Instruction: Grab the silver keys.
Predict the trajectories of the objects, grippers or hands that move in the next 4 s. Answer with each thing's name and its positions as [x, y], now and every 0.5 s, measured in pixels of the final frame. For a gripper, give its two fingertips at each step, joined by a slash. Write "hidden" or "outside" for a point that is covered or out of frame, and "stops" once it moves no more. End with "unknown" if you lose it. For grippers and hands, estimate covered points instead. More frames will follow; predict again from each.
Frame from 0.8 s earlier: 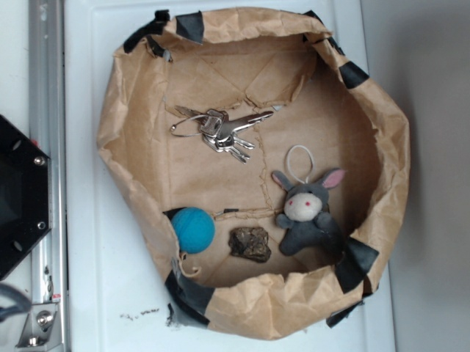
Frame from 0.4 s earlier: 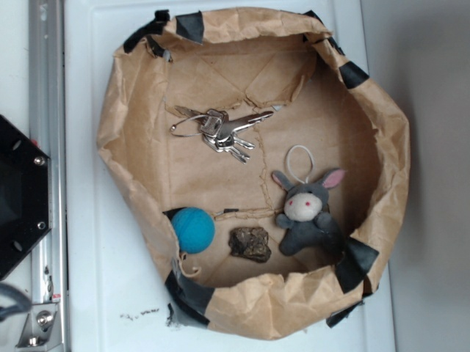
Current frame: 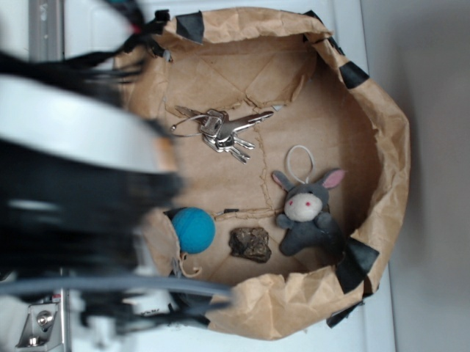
bunch of silver keys: [222, 133] [222, 133] [222, 133] [222, 133] [221, 134] [220, 134] [212, 135] [227, 127] [292, 155]
robot's right gripper: [150, 180]/[163, 285] [197, 125]/[216, 200] [195, 116]/[218, 176] [185, 106]/[205, 164] [181, 118]/[195, 162] [180, 132]/[186, 151] [170, 139]/[175, 157] [186, 143]/[195, 167] [239, 167]/[250, 195]

